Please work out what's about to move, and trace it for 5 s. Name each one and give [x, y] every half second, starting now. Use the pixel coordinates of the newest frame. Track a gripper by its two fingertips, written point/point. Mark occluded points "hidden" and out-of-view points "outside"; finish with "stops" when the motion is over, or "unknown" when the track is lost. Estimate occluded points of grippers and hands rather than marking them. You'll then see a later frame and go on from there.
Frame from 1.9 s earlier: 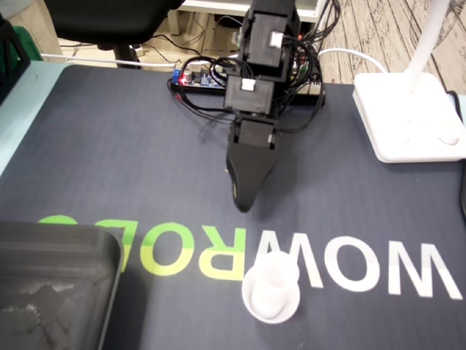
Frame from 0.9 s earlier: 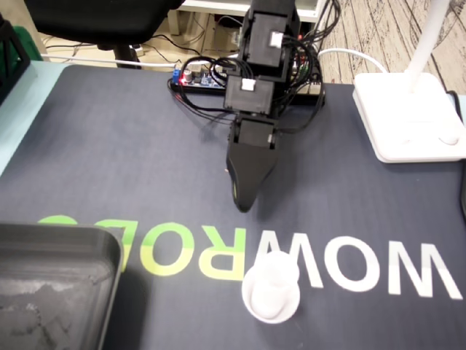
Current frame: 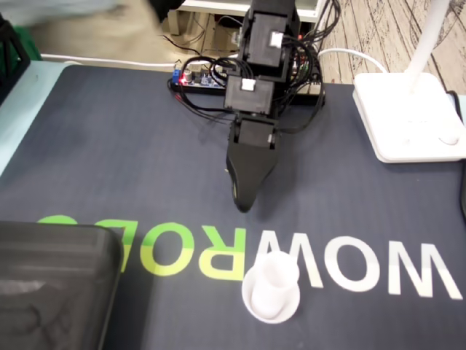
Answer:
black robot gripper: [241, 208]/[245, 211] [241, 208]/[245, 211] [241, 208]/[245, 211] [241, 208]/[245, 211] [242, 208]/[246, 211] [230, 210]/[265, 203] [228, 224]/[305, 219] [238, 261]/[321, 257] [245, 294]/[323, 292] [248, 311]/[320, 309] [247, 314]/[298, 316]

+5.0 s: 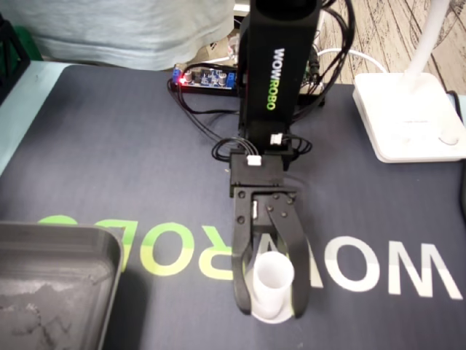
white plastic tube: [272, 284] [266, 278] [266, 267] [119, 310] [1, 344] hidden [11, 303] [201, 227] [264, 233] [283, 263] [286, 274]
black robot gripper: [247, 314]/[298, 316] [253, 315]/[285, 317] [251, 306]/[288, 308] outside outside outside outside [233, 266]/[280, 268] [248, 287]/[290, 289] [266, 314]/[303, 315] [270, 306]/[320, 307]

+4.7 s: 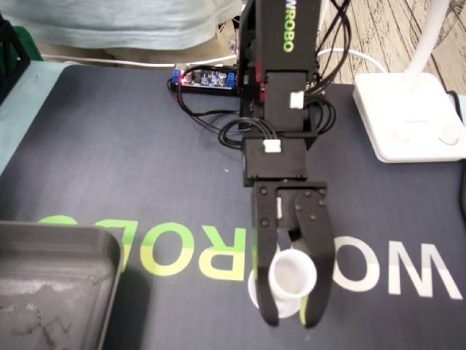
white plastic tube: [291, 276] [283, 273] [275, 271] stops
small white cup: [277, 288] [274, 284] [271, 280] stops
black robot gripper: [274, 324]/[308, 326] [268, 294]/[327, 295] [262, 263]/[347, 263] [252, 243]/[305, 244] [243, 223]/[263, 225] [238, 210]/[239, 213] [240, 210]/[242, 213] [242, 209]/[244, 212] stops

